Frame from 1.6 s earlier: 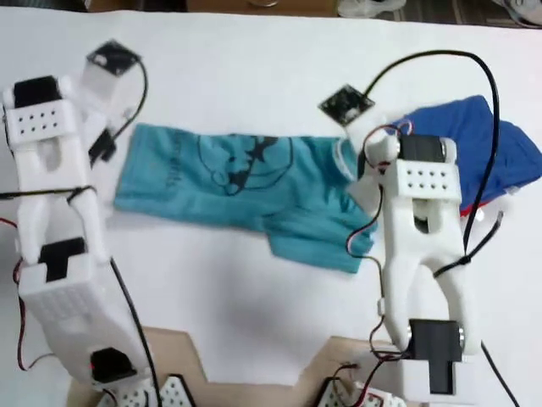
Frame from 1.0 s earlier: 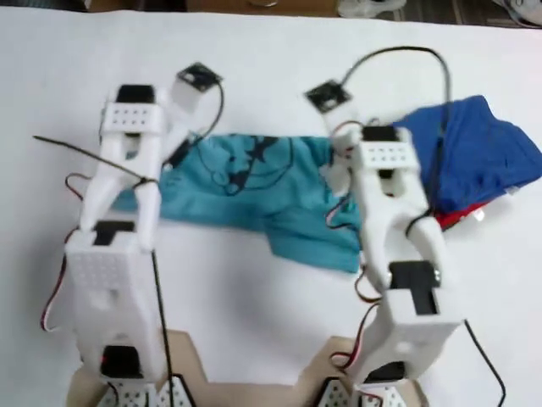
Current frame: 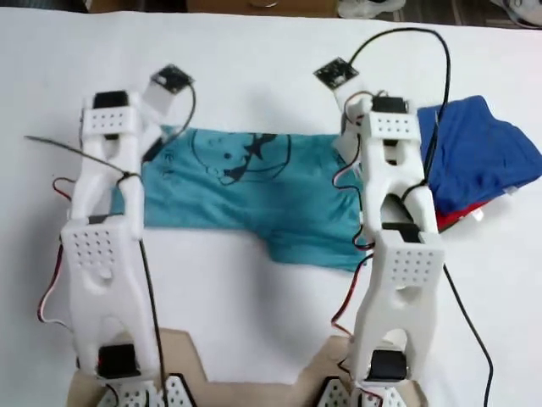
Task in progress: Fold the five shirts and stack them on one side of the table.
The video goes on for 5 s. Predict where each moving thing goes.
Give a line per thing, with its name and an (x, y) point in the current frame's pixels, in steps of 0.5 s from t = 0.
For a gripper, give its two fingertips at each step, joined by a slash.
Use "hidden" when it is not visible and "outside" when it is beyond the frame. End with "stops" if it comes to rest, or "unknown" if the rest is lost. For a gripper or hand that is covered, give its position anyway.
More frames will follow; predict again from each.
left gripper: (138, 165)/(145, 166) (125, 157)/(131, 159) (111, 150)/(118, 152) (103, 146)/(110, 148) (103, 146)/(110, 148) (99, 147)/(106, 148) stops
right gripper: (354, 163)/(348, 156) (342, 199)/(338, 189) (331, 236)/(328, 223) (318, 267)/(317, 248) (312, 266)/(312, 248) (309, 256)/(308, 246) (311, 249)/(307, 235) (304, 279)/(303, 259) (302, 285)/(302, 264) (300, 279)/(300, 262) (300, 275)/(299, 258)

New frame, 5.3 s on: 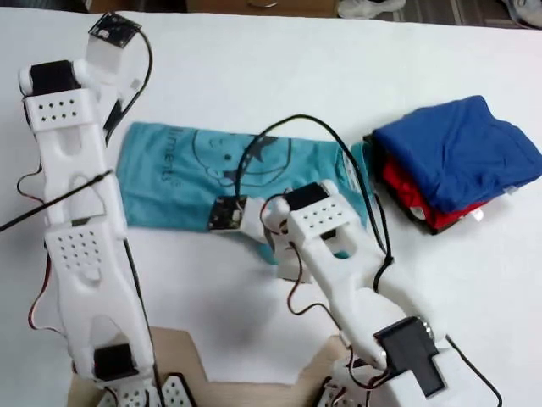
teal printed shirt: (249, 192) (249, 192) (250, 192) (248, 190) (241, 185) (236, 180) (234, 176) (237, 169) (237, 172) stops
left gripper: (98, 147)/(105, 148) (95, 147)/(101, 149) (88, 148)/(95, 150) (86, 148)/(93, 150) (86, 148)/(93, 150) (86, 148)/(92, 150) (86, 148)/(92, 150) (88, 148)/(95, 149) (102, 148)/(109, 149) (120, 163)/(127, 163) (142, 199)/(149, 200)
right gripper: (302, 274)/(300, 255) (303, 271)/(302, 256) (305, 263)/(303, 253) (308, 244)/(305, 237) (310, 218)/(307, 211) (311, 193)/(308, 186) (312, 171)/(308, 165) (332, 156)/(329, 150) (319, 161)/(316, 155) (312, 165)/(308, 159) (312, 165)/(308, 159)

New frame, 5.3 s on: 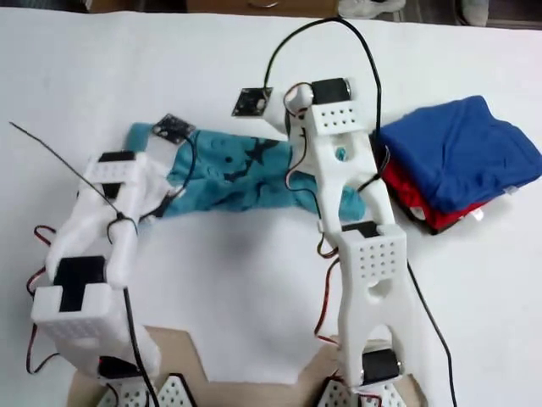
left gripper: (146, 218)/(153, 220) (122, 228)/(130, 230) (113, 208)/(119, 209) (143, 208)/(151, 209) stops
right gripper: (312, 165)/(308, 159) (312, 165)/(308, 159) (312, 165)/(308, 159) (316, 164)/(313, 158) (316, 164)/(313, 158) (327, 170)/(323, 161) (324, 179)/(318, 167) (309, 188)/(303, 175) (291, 192)/(286, 183) (286, 179)/(282, 171) (292, 189)/(287, 181)

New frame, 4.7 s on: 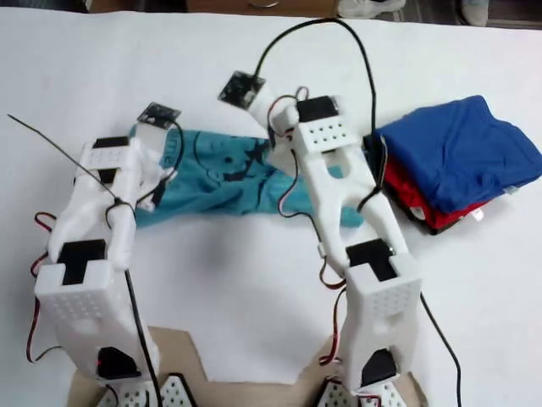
teal printed shirt: (240, 178) (240, 178) (242, 179) (242, 179) (242, 179) (242, 179) (242, 179) (242, 179) (242, 179) (242, 179) (213, 177)
left gripper: (143, 208)/(151, 209) (143, 208)/(151, 209) (144, 206)/(151, 208) (173, 235)/(180, 238) (175, 245)/(182, 247) (141, 234)/(154, 233) (111, 207)/(137, 210) (112, 166)/(141, 173) (119, 163)/(149, 175) (131, 170)/(160, 187) (111, 170)/(128, 180)
right gripper: (288, 170)/(283, 161) (295, 202)/(290, 194) (309, 207)/(305, 200) (300, 200)/(296, 192) (293, 193)/(289, 186) (298, 184)/(293, 174) (349, 198)/(343, 187) (384, 215)/(379, 204) (390, 218)/(384, 208) (390, 218)/(384, 208) (381, 214)/(376, 203)

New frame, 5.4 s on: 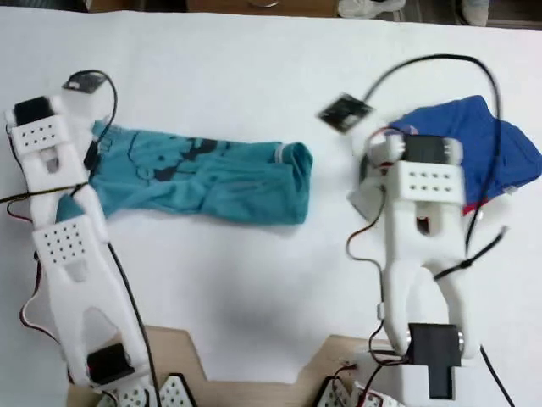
teal printed shirt: (185, 176) (188, 176) (217, 179) (232, 179) (247, 179) (246, 181) stops
left gripper: (87, 170)/(94, 171) (99, 161)/(106, 163) (172, 153)/(179, 156) (212, 168)/(219, 172) (252, 183)/(259, 187) (199, 164)/(220, 170) (146, 144)/(181, 153) (137, 151)/(159, 160) (140, 152)/(147, 153) (122, 152)/(129, 153) (104, 153)/(111, 154)
right gripper: (373, 210)/(368, 199) (327, 206)/(323, 195) (379, 202)/(375, 192) (388, 208)/(384, 198) (396, 215)/(393, 205) (367, 210)/(362, 197) (337, 205)/(330, 188) (283, 194)/(272, 178) (246, 182)/(237, 172) (252, 176)/(245, 167) (258, 170)/(252, 162)

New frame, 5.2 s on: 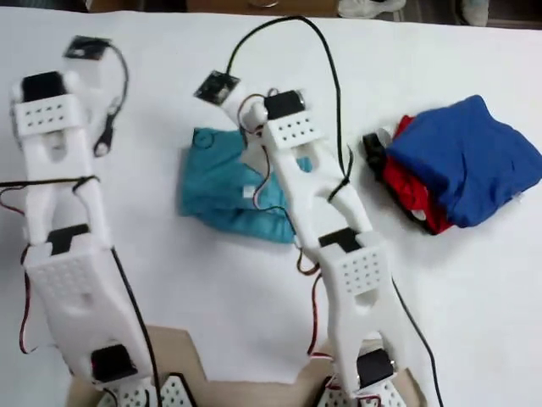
teal printed shirt: (246, 184) (246, 185) (246, 185) (251, 185) (258, 185) (260, 184) (261, 183) (260, 183) (256, 183) (251, 184) (251, 184)
left gripper: (97, 153)/(104, 154) (76, 158)/(84, 159) (74, 160)/(81, 161) (73, 161)/(81, 161) (81, 161)/(89, 162) (127, 162)/(134, 163) (172, 162)/(180, 164) (203, 178)/(211, 181) (221, 188)/(229, 190) (206, 174)/(215, 176) (139, 146)/(154, 144)
right gripper: (260, 168)/(255, 159) (254, 193)/(250, 184) (246, 217)/(241, 208) (251, 226)/(245, 217) (269, 222)/(265, 214) (289, 194)/(285, 185) (309, 166)/(305, 157) (322, 159)/(318, 150) (330, 159)/(326, 151) (331, 166)/(327, 157) (324, 177)/(320, 169)

